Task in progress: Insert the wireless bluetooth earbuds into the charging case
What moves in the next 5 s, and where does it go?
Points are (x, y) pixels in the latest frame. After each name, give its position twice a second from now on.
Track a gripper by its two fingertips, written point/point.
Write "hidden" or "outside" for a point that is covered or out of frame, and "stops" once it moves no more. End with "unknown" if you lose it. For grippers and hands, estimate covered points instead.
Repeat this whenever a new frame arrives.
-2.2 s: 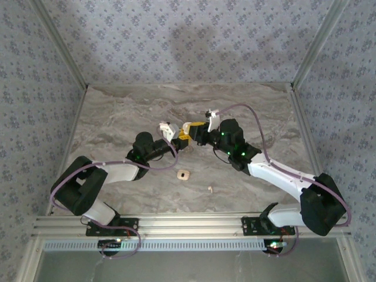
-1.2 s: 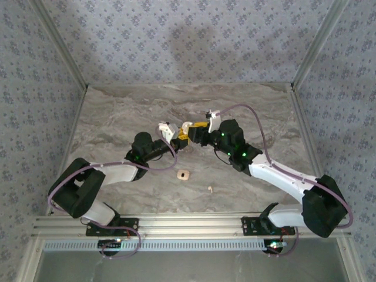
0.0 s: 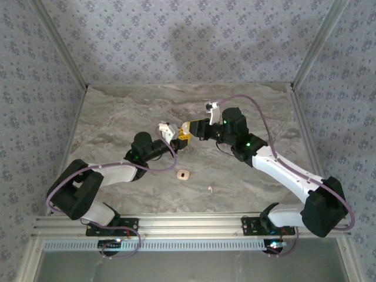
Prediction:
white round charging case: (187, 127) (187, 128) (187, 128) (187, 128) (186, 128) (186, 128) (186, 128) (186, 128) (187, 129) (192, 134) (196, 141)
white earbud: (188, 125) (188, 125) (188, 125) (189, 125) (189, 125) (189, 125) (189, 125) (189, 125) (189, 125) (194, 131) (199, 138)
robot's left gripper: (189, 132)/(191, 135) (189, 132)/(191, 135) (188, 132)/(190, 135) (188, 132)/(190, 135) (188, 132)/(190, 135) (188, 132)/(190, 135) (188, 132)/(190, 135) (188, 132)/(190, 135) (188, 132)/(190, 135) (193, 138)/(194, 141) (196, 144)/(197, 148)
robot's right gripper: (188, 124)/(191, 123) (187, 124)/(190, 123) (192, 126)/(195, 126) (192, 129)/(195, 129) (190, 131)/(195, 130) (189, 133)/(193, 133) (187, 135)/(190, 135) (185, 134)/(190, 133) (190, 133)/(195, 132) (204, 129)/(210, 127) (205, 138)/(212, 123)

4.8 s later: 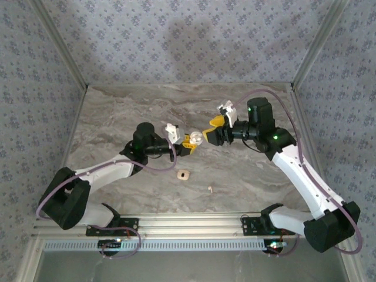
white round charging case: (196, 139) (197, 144) (198, 146) (198, 146) (198, 148) (198, 149) (197, 148) (197, 148) (200, 150) (206, 151) (216, 154)
white earbud: (198, 136) (200, 141) (200, 144) (200, 145) (200, 146) hidden hidden hidden hidden hidden hidden
robot's left gripper: (196, 142)/(197, 145) (196, 148)/(197, 151) (197, 149)/(197, 153) (197, 149)/(197, 153) (197, 150)/(197, 154) (197, 150)/(198, 153) (197, 150)/(198, 153) (198, 150)/(198, 154) (198, 150)/(198, 154) (196, 141)/(199, 155) (180, 136)/(190, 148)
robot's right gripper: (203, 133)/(210, 124) (204, 150)/(207, 128) (201, 155)/(202, 135) (198, 158)/(197, 142) (200, 160)/(199, 146) (204, 157)/(204, 144) (200, 155)/(200, 145) (199, 151)/(198, 145) (199, 151)/(199, 147) (208, 152)/(207, 149) (218, 155)/(218, 152)

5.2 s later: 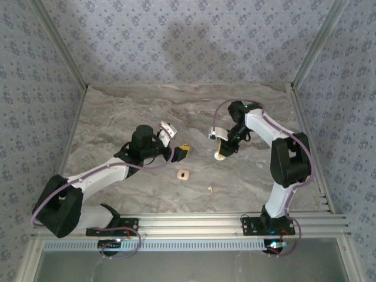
robot's left gripper: (179, 136)/(189, 148) (177, 136)/(187, 148) (176, 138)/(186, 149) (174, 138)/(185, 147) (170, 141)/(181, 148) (176, 154)/(188, 158) (177, 166)/(191, 169) (174, 171)/(188, 176) (176, 174)/(189, 178) (178, 174)/(187, 178) (182, 166)/(187, 174)
robot's right gripper: (220, 155)/(220, 153) (222, 156)/(222, 154) (223, 156)/(224, 153) (224, 154)/(225, 148) (221, 146)/(224, 140) (216, 131)/(223, 127) (219, 137)/(228, 138) (220, 140)/(229, 142) (220, 141)/(228, 142) (219, 142)/(227, 143) (213, 153)/(220, 155)

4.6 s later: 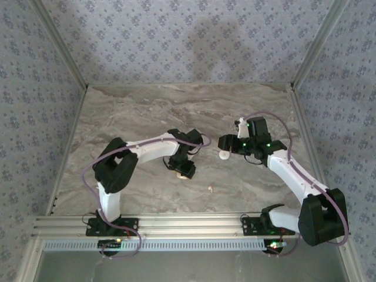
pink charging case: (183, 174) (186, 168) (188, 166) (189, 165) (190, 163) (192, 161) (193, 157) (191, 162) stops
robot's left gripper: (178, 172)/(188, 177) (182, 165)/(187, 174) (183, 162)/(184, 173) (184, 161)/(185, 172) (185, 159)/(186, 170) (182, 150)/(186, 172) (174, 143)/(180, 163) (181, 153)/(180, 169) (183, 160)/(181, 169) (184, 161)/(182, 168) (185, 162)/(185, 165)
robot's right gripper: (218, 143)/(226, 145) (212, 153)/(218, 156) (198, 162)/(203, 163) (188, 164)/(192, 165) (183, 165)/(188, 165) (187, 163)/(189, 163) (196, 161)/(197, 158) (194, 166)/(193, 161) (190, 167)/(189, 162) (189, 167)/(189, 161) (191, 166)/(191, 154)

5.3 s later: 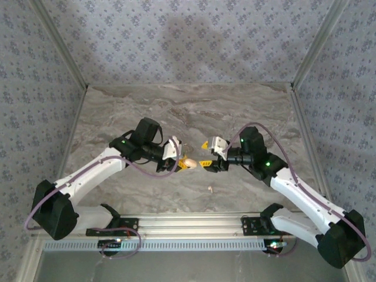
pink charging case: (190, 163) (192, 160) (193, 157) (193, 157) (193, 157) (193, 157) (193, 157) (194, 156) (193, 155) (187, 155) (181, 154)
robot's left gripper: (187, 163)/(186, 167) (189, 161)/(189, 165) (191, 158)/(190, 162) (191, 156)/(190, 163) (191, 157)/(191, 165) (192, 158)/(191, 166) (192, 158)/(192, 164) (192, 158)/(192, 163) (192, 159)/(192, 164) (185, 156)/(187, 160) (179, 158)/(181, 161)
robot's right gripper: (200, 162)/(202, 148) (196, 164)/(197, 151) (195, 162)/(195, 154) (196, 159)/(196, 155) (196, 159)/(196, 155) (196, 159)/(196, 156) (196, 161)/(196, 155) (198, 156)/(200, 145) (201, 149)/(204, 138) (210, 147)/(217, 141) (211, 171)/(220, 170)

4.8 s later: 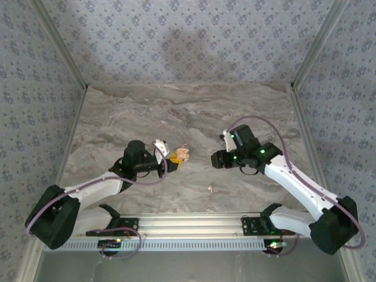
pink charging case: (182, 154) (180, 154) (176, 154) (174, 154) (174, 154) (176, 153) (182, 151) (187, 147) stops
robot's left gripper: (181, 157)/(182, 161) (178, 159)/(180, 162) (175, 158)/(177, 161) (173, 156)/(175, 160) (172, 158)/(174, 161) (174, 158)/(176, 161) (181, 157)/(183, 160) (188, 150)/(189, 153) stops
robot's right gripper: (213, 161)/(221, 160) (209, 179)/(218, 177) (206, 187)/(215, 184) (207, 189)/(214, 186) (208, 189)/(213, 186) (209, 184)/(214, 183) (206, 154)/(210, 154) (202, 139)/(206, 139) (197, 139)/(201, 138) (194, 140)/(198, 140) (193, 141)/(197, 140)

